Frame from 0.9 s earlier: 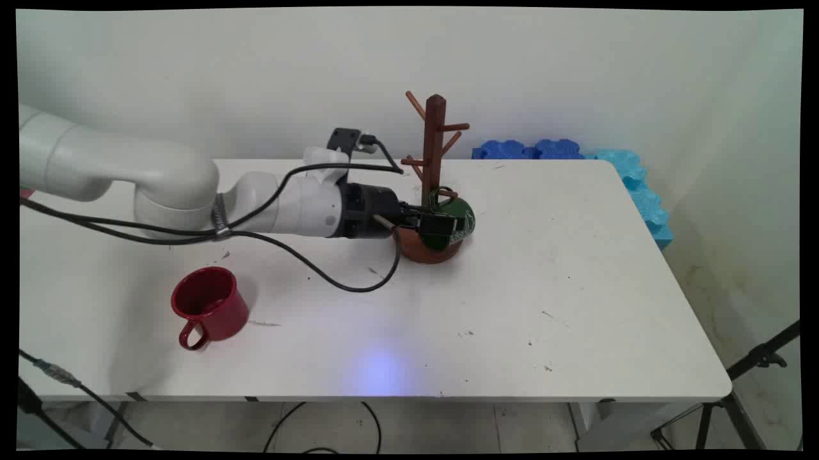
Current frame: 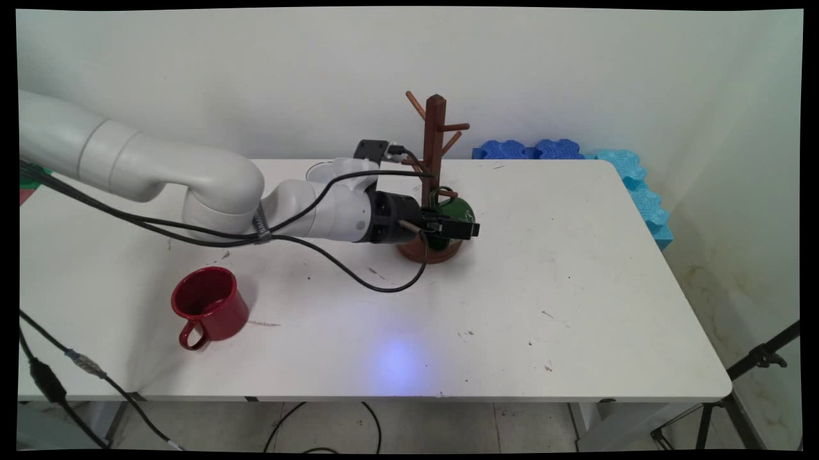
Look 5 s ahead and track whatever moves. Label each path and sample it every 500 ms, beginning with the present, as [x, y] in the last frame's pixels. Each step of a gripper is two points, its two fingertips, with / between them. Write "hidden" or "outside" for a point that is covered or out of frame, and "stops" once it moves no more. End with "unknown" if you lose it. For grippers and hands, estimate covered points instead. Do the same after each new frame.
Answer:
green mug: [447, 221] [448, 220] [457, 216] [469, 211] [477, 212] [472, 203] [448, 185] [415, 169] [362, 178] [325, 186] [302, 194]
black robot gripper: [477, 230]/[453, 218] [479, 229]/[457, 220] [474, 227]/[460, 221] [473, 228]/[467, 221] [485, 228]/[478, 220] [479, 222]/[472, 213] [448, 208]/[443, 199] [408, 193]/[408, 184] [349, 200]/[351, 191] [308, 207]/[311, 198] [283, 213]/[288, 204]

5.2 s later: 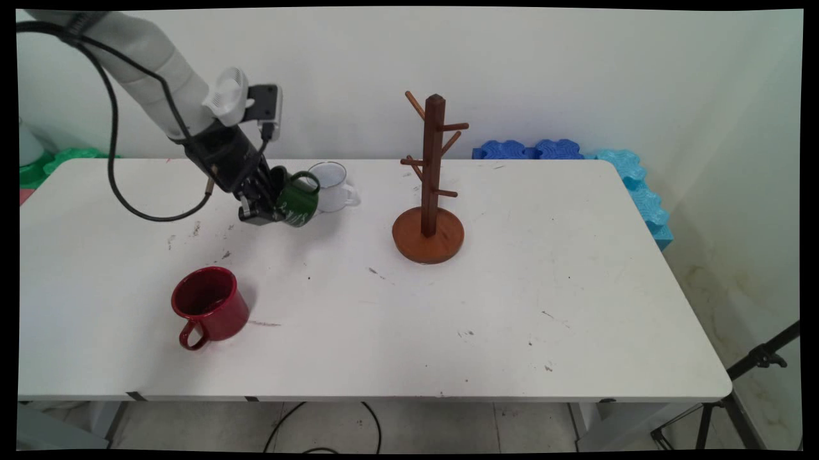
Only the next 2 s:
green mug: [294, 198] [303, 212] [309, 222] [318, 229] [328, 235]
black robot gripper: [275, 216]/[280, 207] [286, 229]/[291, 220] [294, 239]/[300, 230] [307, 248]/[311, 239] [320, 257]/[324, 248]

